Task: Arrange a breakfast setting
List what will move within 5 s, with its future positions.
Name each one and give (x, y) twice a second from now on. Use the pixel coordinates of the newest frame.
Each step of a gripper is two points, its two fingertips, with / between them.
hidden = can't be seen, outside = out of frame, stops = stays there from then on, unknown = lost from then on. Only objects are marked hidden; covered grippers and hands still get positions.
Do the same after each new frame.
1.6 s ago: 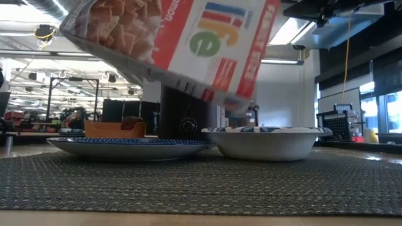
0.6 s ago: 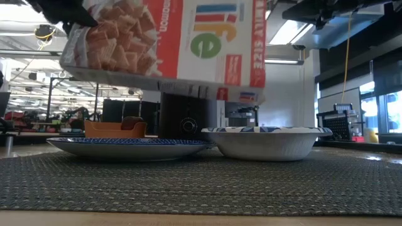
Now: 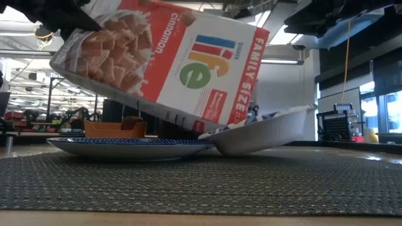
Life cinnamon cereal box: (162, 63) (162, 63) (162, 64) (161, 65) (161, 65) (162, 63) (162, 61) (167, 65) (172, 69) (166, 70) (165, 71)
white paper bowl with blue rim: (259, 132) (259, 131) (259, 130) (259, 129) (259, 129) (263, 136) (266, 142) stops
robot's left gripper: (109, 48)/(104, 38) (109, 50)/(105, 41) (109, 50)/(105, 41) (109, 51)/(106, 42) (109, 51)/(106, 42) (109, 51)/(105, 42) (108, 53)/(104, 44) (100, 66)/(94, 54) (99, 58)/(91, 42) (91, 55)/(84, 39) (111, 33)/(104, 15)
robot's right gripper: (285, 23)/(285, 30) (283, 33)/(280, 41) (283, 52)/(273, 64) (258, 53)/(251, 64) (246, 51)/(243, 57) (238, 53)/(238, 53) (235, 42)/(235, 42) (237, 32)/(237, 32) (238, 33)/(238, 33) (239, 26)/(239, 26) (241, 20)/(241, 20)

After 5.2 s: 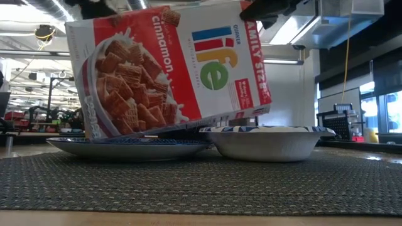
Life cinnamon cereal box: (166, 71) (166, 71) (168, 70) (170, 69) (168, 51) (164, 26) (160, 0) (167, 1) (166, 2) (185, 9) (231, 22)
robot's left gripper: (127, 25)/(119, 7) (165, 13)/outside (184, 42)/(183, 29) (188, 43)/(188, 43) (179, 24)/(179, 24) outside outside outside outside outside (162, 6)/(161, 1)
robot's right gripper: (240, 18)/(240, 18) (240, 18)/(240, 18) (240, 18)/(240, 18) (238, 14)/(238, 14) outside/(244, 2) (255, 7)/(253, 16) (241, 29)/(242, 38) (220, 11)/(222, 25) (217, 4)/(218, 8) (222, 11)/(223, 13) (261, 5)/(261, 8)

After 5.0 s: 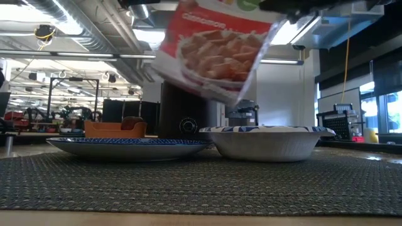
Life cinnamon cereal box: (231, 22) (269, 15) (281, 42) (293, 69) (299, 86) (297, 87) (297, 88) (299, 88) stops
robot's right gripper: (261, 5)/(261, 8) outside/(294, 1) (310, 22)/(311, 23) (313, 46)/(314, 46) (314, 68)/(316, 68) (314, 70)/(319, 68) (309, 58)/(316, 58) (309, 48)/(317, 49) (307, 37)/(315, 38) (307, 27)/(314, 29) (306, 25)/(313, 27)

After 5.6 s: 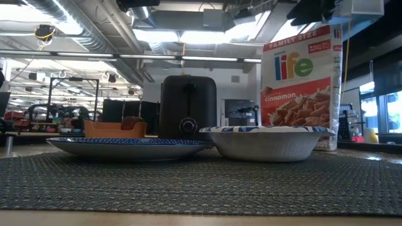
robot's left gripper: (161, 9)/(160, 3) (161, 12)/(161, 6) (165, 17)/(164, 12) (167, 10)/(167, 5) (169, 19)/(171, 11) (173, 38)/(176, 34) (172, 42)/(177, 38) (180, 56)/(186, 52) (181, 64)/(189, 59) stops
robot's right gripper: (287, 18)/(292, 24) (282, 11)/(286, 17) (270, 4)/(273, 10) (250, 12)/(251, 19) (208, 54)/(214, 56) (185, 91)/(194, 91) (179, 95)/(191, 95) (177, 87)/(188, 86) (177, 87)/(189, 86) (184, 96)/(196, 94) (177, 83)/(189, 82)

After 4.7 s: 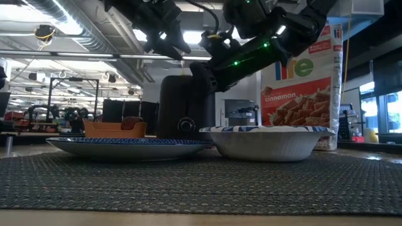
black toaster: (187, 110) (183, 110) (180, 110) stops
robot's left gripper: (183, 62)/(191, 57) (182, 62)/(191, 57) (181, 64)/(190, 59) (182, 64)/(190, 58) (185, 69)/(195, 64) (182, 73)/(192, 67) (181, 70)/(190, 64) (181, 69)/(190, 64) (182, 68)/(191, 62) (183, 67)/(191, 61) (191, 71)/(201, 64)
robot's right gripper: (181, 94)/(193, 93) (178, 84)/(189, 83) (177, 94)/(189, 93) (170, 90)/(183, 90) (169, 81)/(181, 80) (169, 83)/(181, 82) (167, 97)/(179, 97) (164, 95)/(177, 95) (159, 93)/(172, 94) (159, 85)/(171, 87) (159, 86)/(171, 87)

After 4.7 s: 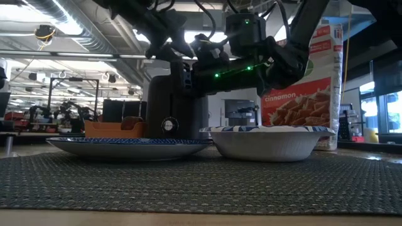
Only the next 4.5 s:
light brown bagel: hidden hidden hidden hidden hidden hidden hidden (190, 40) (166, 17) (152, 21)
robot's left gripper: (184, 67)/(193, 62) (187, 78)/(198, 73) (191, 84)/(203, 79) (193, 89)/(204, 84) (198, 86)/(202, 84) (199, 83)/(202, 82) (200, 61)/(203, 60) (190, 35)/(192, 34) (167, 4)/(169, 3) (151, 12)/(152, 11)
robot's right gripper: (159, 85)/(171, 87) (159, 86)/(172, 87) (159, 86)/(171, 87) (159, 86)/(172, 87) (159, 86)/(172, 87) (161, 89)/(174, 89) (169, 75)/(183, 70) (178, 68)/(190, 61) (210, 43)/(218, 42) (259, 6)/(256, 20)

